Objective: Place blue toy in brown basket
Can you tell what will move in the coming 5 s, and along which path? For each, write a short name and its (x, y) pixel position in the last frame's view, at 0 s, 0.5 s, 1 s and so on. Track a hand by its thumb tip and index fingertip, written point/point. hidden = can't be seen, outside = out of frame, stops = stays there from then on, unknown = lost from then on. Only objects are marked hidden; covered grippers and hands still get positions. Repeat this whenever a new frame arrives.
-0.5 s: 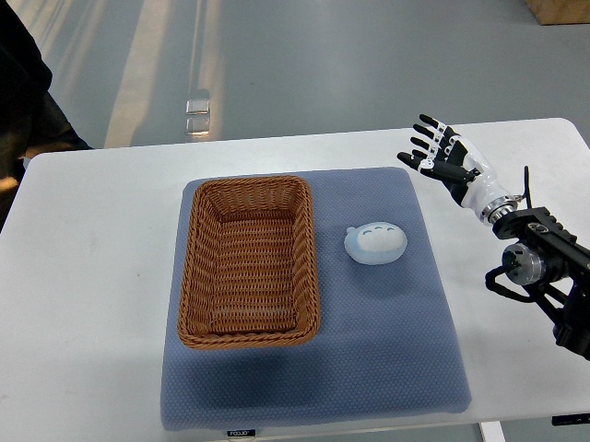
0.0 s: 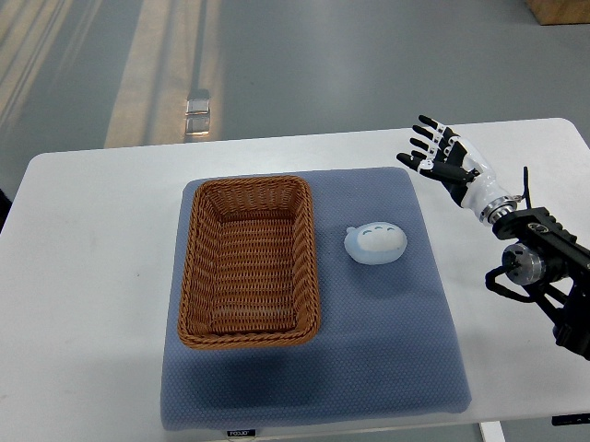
light blue plush toy: (375, 243) (375, 243) (375, 243) (375, 243) (375, 243) (375, 243) (375, 243) (378, 229) (351, 204) (280, 215) (240, 251)
right robot hand: (398, 157)/(419, 117) (397, 157)/(418, 117) (396, 158)/(416, 117) (386, 169)/(398, 114) (377, 213)/(366, 147) (375, 253)/(343, 191) (379, 267)/(344, 218) (378, 247)/(355, 214) (348, 217)/(331, 190) (279, 231)/(257, 202) (250, 260)/(205, 208)

